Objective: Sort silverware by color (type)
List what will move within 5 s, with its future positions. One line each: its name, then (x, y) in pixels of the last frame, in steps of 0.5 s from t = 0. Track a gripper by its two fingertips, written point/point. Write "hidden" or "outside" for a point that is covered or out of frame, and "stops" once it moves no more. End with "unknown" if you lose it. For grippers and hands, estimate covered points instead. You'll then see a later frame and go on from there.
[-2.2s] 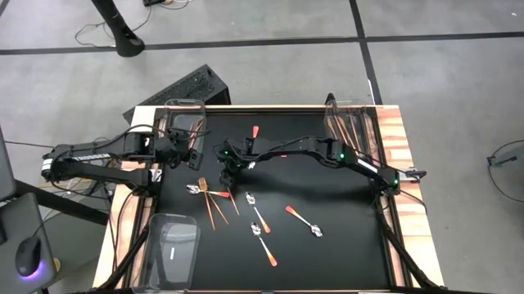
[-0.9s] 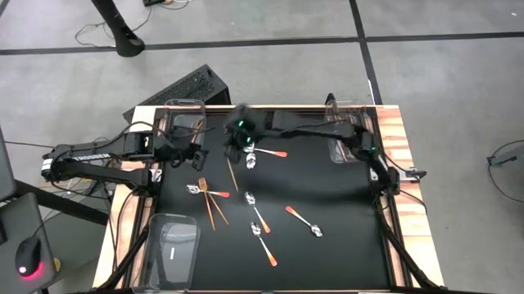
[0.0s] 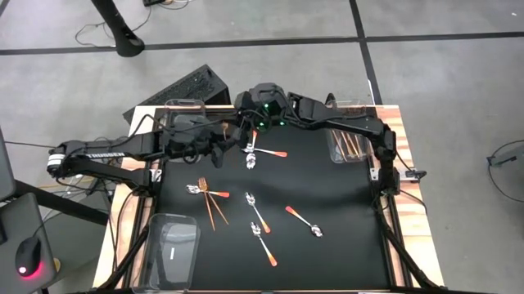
copper fork: (227, 141) (216, 138) (203, 136) (189, 134) stops
robot's left gripper: (231, 136)/(235, 142) (218, 127)/(218, 128) (189, 117)/(190, 117) (186, 126)/(192, 127) (194, 155)/(200, 157) (189, 162)/(194, 164) (186, 165)/(192, 168) (185, 169)/(190, 172) (196, 184)/(201, 187) (205, 197)/(214, 199) (209, 200)/(217, 201)
robot's right gripper: (224, 118)/(224, 118) (229, 116)/(231, 113) (234, 120)/(237, 115) (236, 124)/(239, 119) (228, 166)/(232, 161) (209, 199)/(213, 195) (201, 198)/(205, 195) (207, 200)/(212, 198) (235, 169)/(240, 165) (267, 128)/(272, 123) (279, 116)/(283, 111)

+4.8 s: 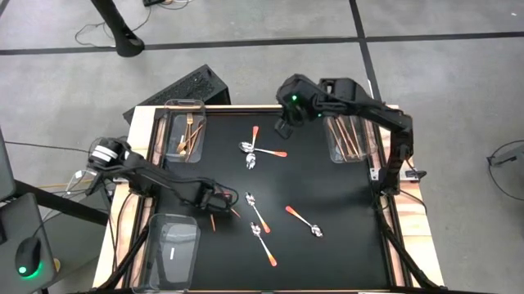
copper fork: (210, 202) (210, 202) (201, 184) (183, 136) (186, 137) stops
robot's left gripper: (208, 200)/(217, 201) (210, 199)/(212, 200) (201, 181)/(201, 181) (184, 131)/(184, 131) (181, 119)/(184, 119) (194, 129)/(201, 131) (213, 161)/(215, 167) (213, 177)/(212, 181) (214, 183)/(212, 186) (207, 178)/(205, 183) (211, 186)/(211, 188)
robot's right gripper: (277, 116)/(281, 111) (283, 120)/(286, 113) (288, 120)/(292, 114) (283, 146)/(286, 140) (278, 171)/(283, 166) (281, 168)/(286, 163) (284, 165)/(288, 159) (284, 171)/(287, 166) (285, 176)/(288, 169) stops

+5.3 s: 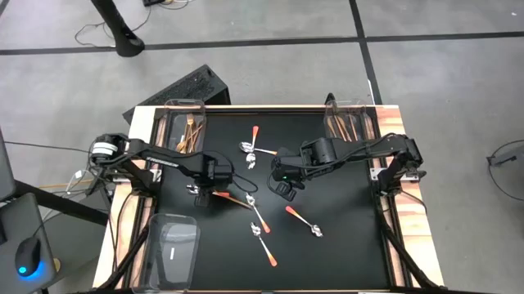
copper fork: (227, 197) (209, 162) (191, 127) (192, 133) stops
silver spoon with orange handle: (305, 221) (305, 221) (305, 221) (305, 221) (305, 221) (305, 221) (305, 221) (301, 223) (271, 203) (240, 183) (239, 183)
robot's left gripper: (210, 188)/(210, 188) (200, 152)/(200, 152) (174, 137)/(175, 137) (187, 142)/(193, 143) (213, 157)/(216, 161) (223, 177)/(225, 182) (222, 181)/(224, 187) (220, 185)/(222, 190) (232, 177)/(232, 184) (243, 176)/(242, 185) (246, 181)/(246, 182)
robot's right gripper: (285, 176)/(289, 170) (284, 174)/(288, 168) (281, 173)/(284, 167) (283, 173)/(287, 167) (292, 201)/(296, 197) (300, 216)/(306, 211) (303, 231)/(310, 224) (300, 227)/(301, 227) (250, 200)/(250, 200) (241, 192)/(241, 192) (241, 193)/(241, 192)

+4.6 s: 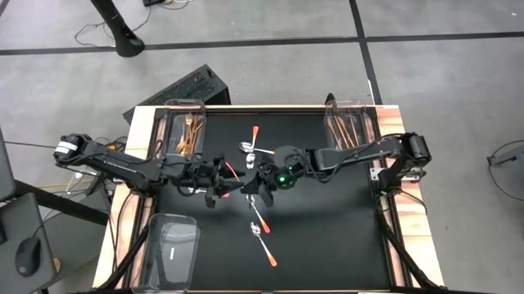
silver spoon with orange handle: (239, 182) (236, 181) (222, 181) (204, 207) (186, 233) (172, 254) stops
robot's left gripper: (245, 176)/(244, 185) (246, 181)/(246, 182) (222, 168)/(222, 168) (192, 198)/(192, 198) (176, 224)/(177, 225) (181, 233)/(187, 235) (180, 217)/(187, 220) (190, 208)/(196, 211) stops
robot's right gripper: (241, 192)/(241, 192) (241, 192)/(241, 192) (252, 172)/(255, 167) (266, 168)/(269, 164) (263, 189)/(266, 184) (259, 208)/(264, 202) (247, 185)/(255, 178) (261, 153)/(265, 146) (261, 156)/(263, 149) (263, 152)/(263, 152) (263, 156)/(264, 155)

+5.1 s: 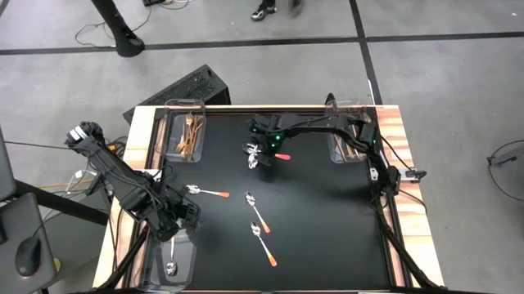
silver spoon with orange handle: (266, 153) (267, 154) (269, 162) (276, 180) (277, 181) (280, 185) (256, 182) (235, 179) (223, 171) (211, 182) (196, 205)
silver spoon with orange handle: (256, 148) (256, 148) (259, 150) (268, 158) (268, 158) (268, 163) (256, 157) stops
robot's left gripper: (193, 209)/(199, 211) (195, 206)/(201, 208) (196, 204)/(202, 206) (196, 204)/(202, 206) (197, 204)/(203, 206) (197, 204)/(203, 206) (199, 203)/(204, 205) (208, 188)/(213, 192) (204, 168)/(209, 172) (207, 153)/(217, 158) (217, 163)/(217, 163)
robot's right gripper: (264, 156)/(265, 154) (262, 150)/(263, 148) (273, 163)/(273, 161) (275, 178)/(276, 175) (270, 180)/(274, 171) (275, 179)/(275, 178) (251, 184)/(251, 184) (223, 175)/(223, 174) (223, 165)/(223, 164) (224, 165)/(224, 165) (225, 173)/(226, 171)

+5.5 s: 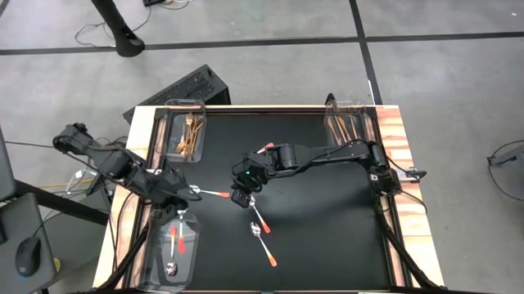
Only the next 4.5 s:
silver spoon with orange handle: (181, 229) (172, 247) stops
silver spoon with orange handle: (257, 212) (257, 212) (258, 211) (260, 209) (256, 197) (245, 171) (242, 170) (240, 167) (223, 180) (175, 238)
robot's left gripper: (184, 209)/(184, 209) (176, 231)/(178, 235) (185, 224)/(188, 231) (194, 212)/(197, 219) (199, 201)/(203, 207) (215, 167)/(220, 175) (231, 153)/(237, 163) (235, 151)/(238, 155) (227, 156)/(227, 156) (180, 219)/(180, 219)
robot's right gripper: (231, 187)/(233, 180) (240, 191)/(243, 185) (252, 207)/(256, 202) (256, 211)/(259, 207) (253, 195)/(253, 195) (241, 167)/(241, 166) (243, 161)/(243, 161) (243, 159)/(243, 159) (240, 164)/(242, 159) (235, 175)/(237, 170)

